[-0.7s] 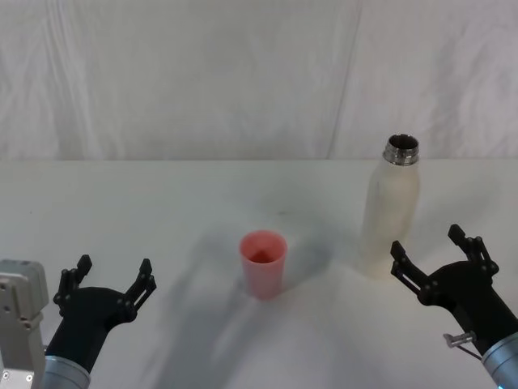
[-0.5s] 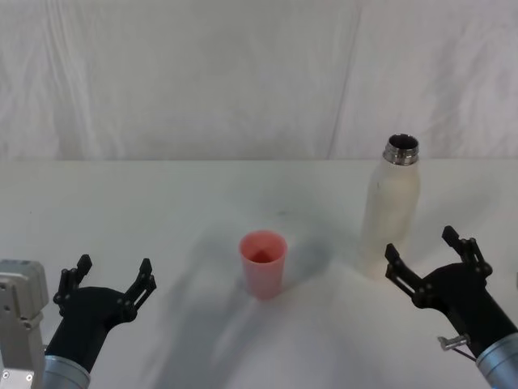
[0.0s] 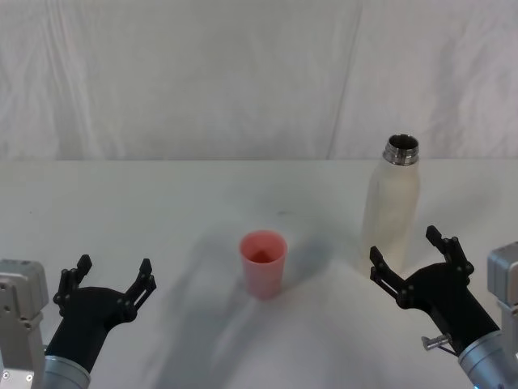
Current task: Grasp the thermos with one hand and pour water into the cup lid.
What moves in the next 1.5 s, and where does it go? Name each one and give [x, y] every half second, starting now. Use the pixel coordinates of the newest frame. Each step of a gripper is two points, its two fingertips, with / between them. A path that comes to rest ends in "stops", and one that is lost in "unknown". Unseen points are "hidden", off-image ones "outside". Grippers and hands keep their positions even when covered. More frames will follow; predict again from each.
robot's right gripper: [373, 238]/[427, 220] [369, 247]/[421, 233] [363, 248]/[416, 235] [360, 251]/[411, 240]

